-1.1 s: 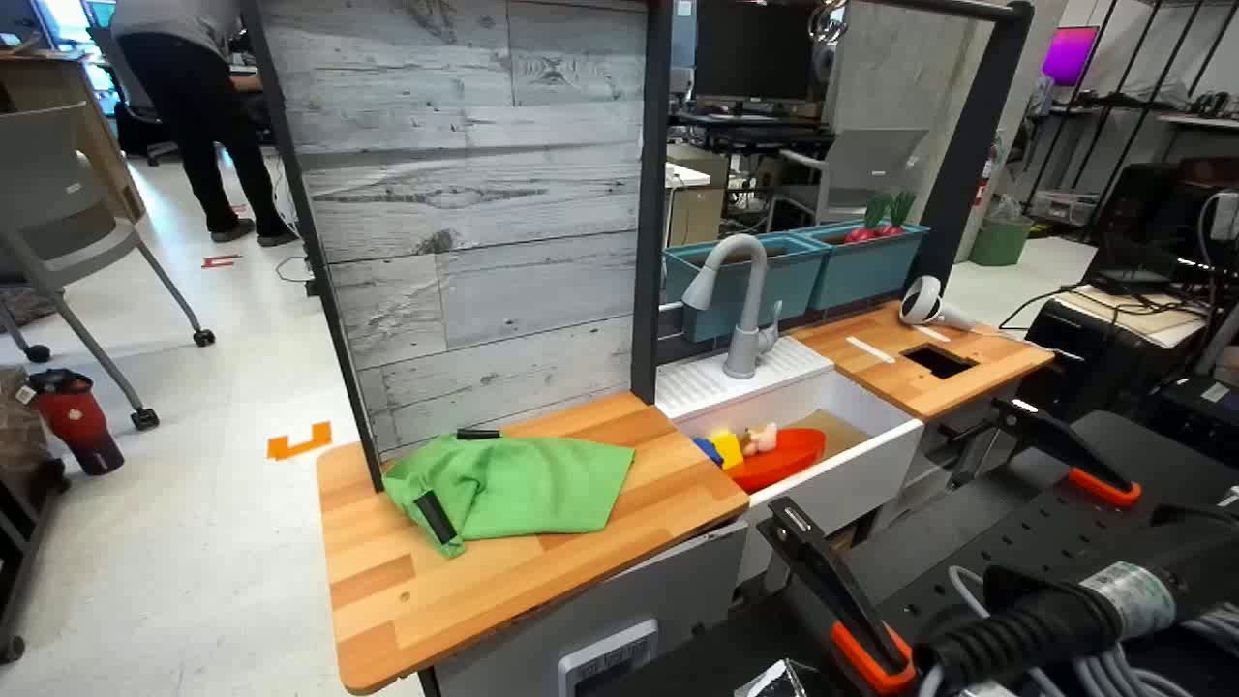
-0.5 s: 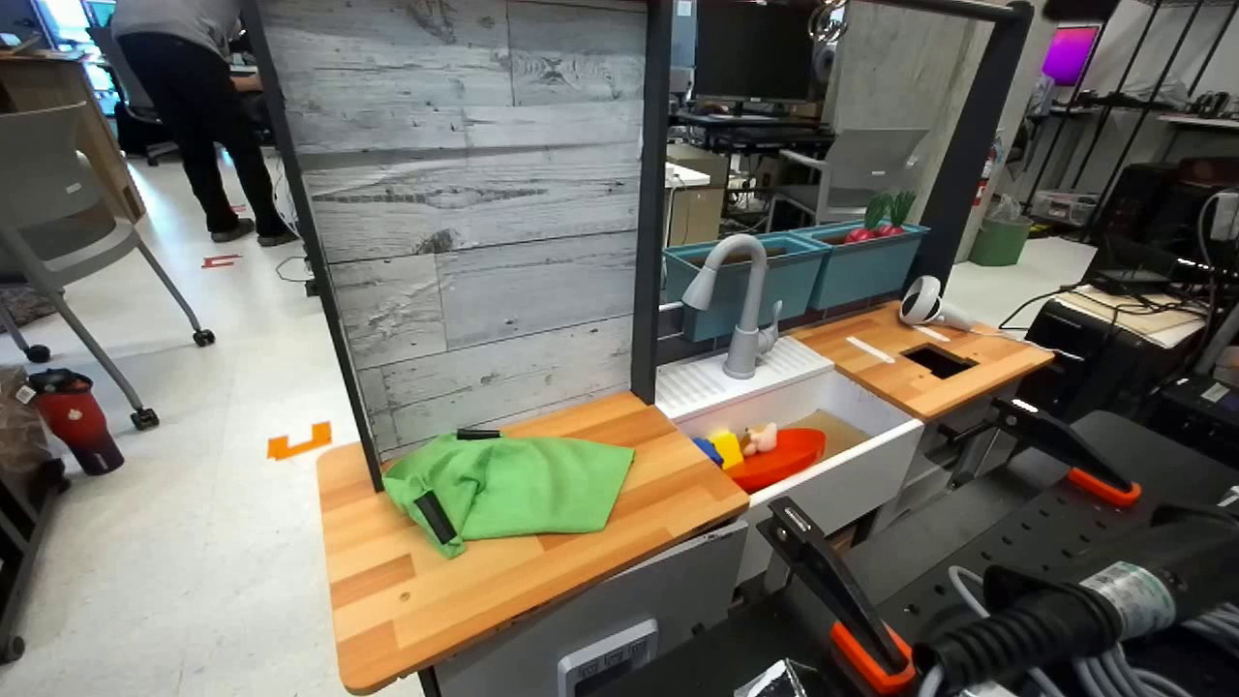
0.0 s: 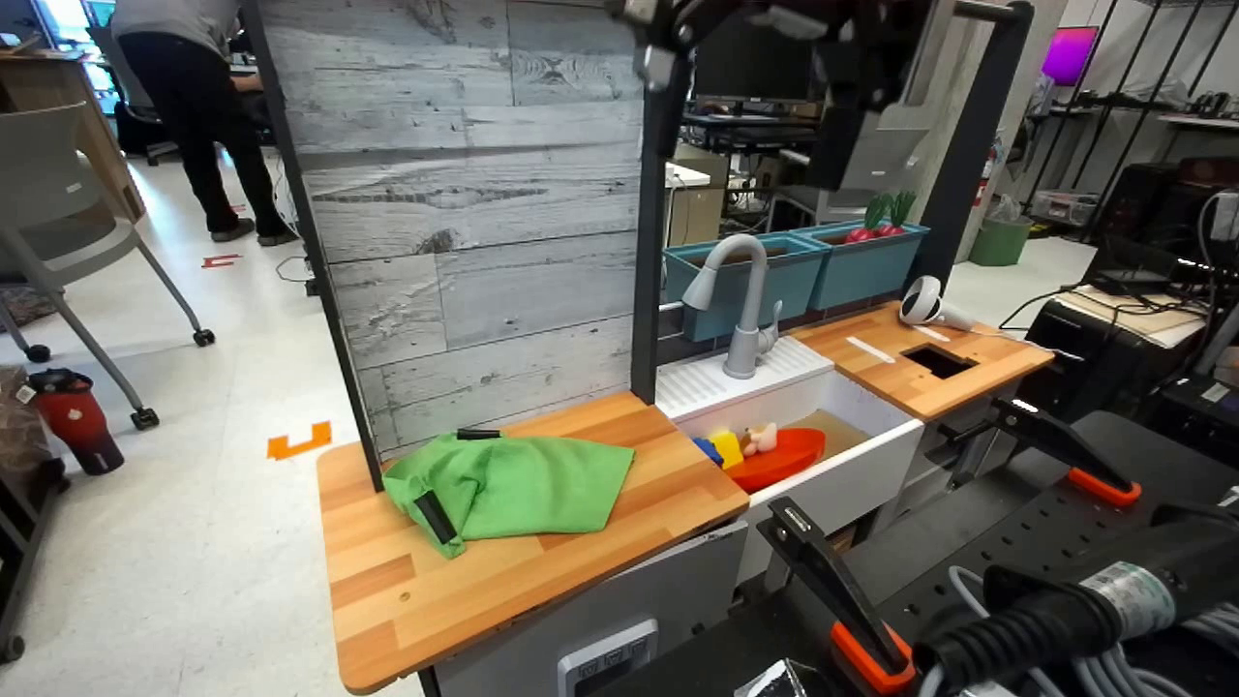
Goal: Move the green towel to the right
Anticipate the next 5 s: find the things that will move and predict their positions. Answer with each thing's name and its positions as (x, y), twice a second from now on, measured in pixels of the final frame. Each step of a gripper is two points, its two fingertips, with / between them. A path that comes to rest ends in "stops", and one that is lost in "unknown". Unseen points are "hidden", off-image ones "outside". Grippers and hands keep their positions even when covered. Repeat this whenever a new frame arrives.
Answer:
green towel: (507, 486) (507, 486) (507, 486) (507, 486) (507, 486) (507, 486) (507, 486) (519, 486) (538, 486) (582, 484) (634, 486)
gripper: (817, 186)/(667, 159) (690, 315)/(570, 305) (639, 349)/(538, 338) (636, 360)/(535, 350) (570, 439)/(472, 442) (521, 458)/(428, 463) (504, 462)/(417, 467) (514, 483)/(431, 490) (539, 485)/(459, 490) (589, 493)/(513, 494) (638, 494)/(565, 485)

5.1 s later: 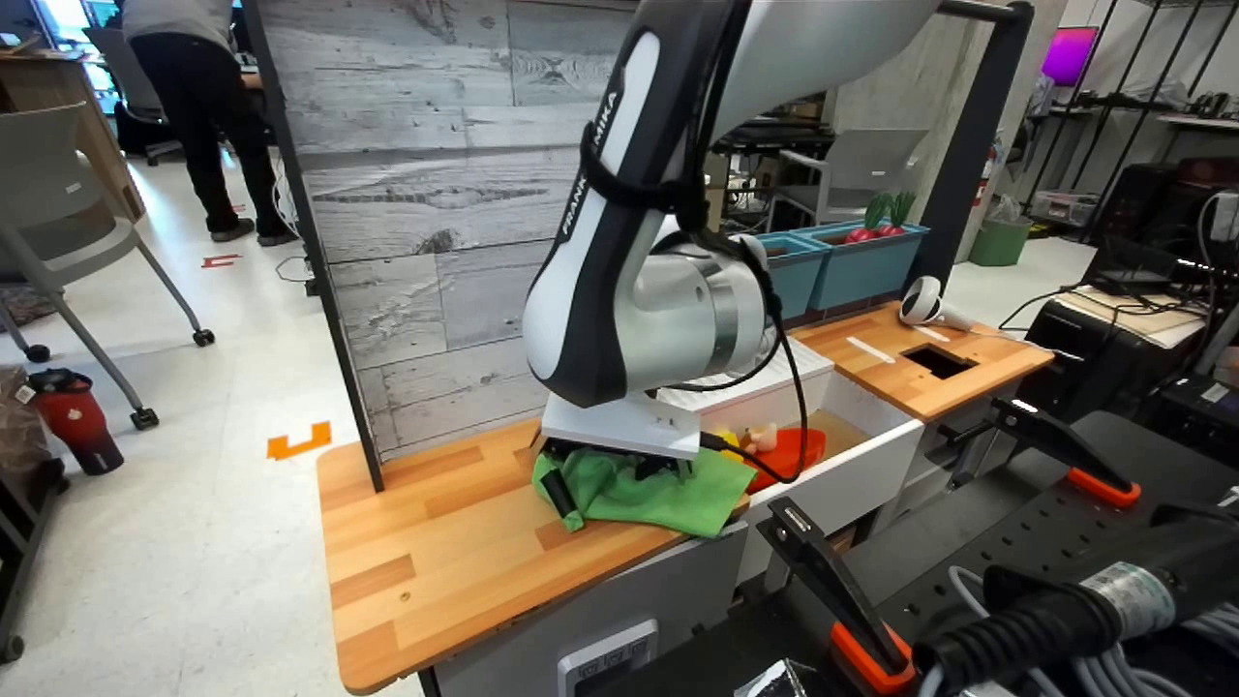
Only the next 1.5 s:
green towel: (641, 486) (684, 500) stops
gripper: (645, 495)/(572, 485) (683, 505)/(610, 491) (693, 510)/(618, 496) (684, 485)/(604, 474)

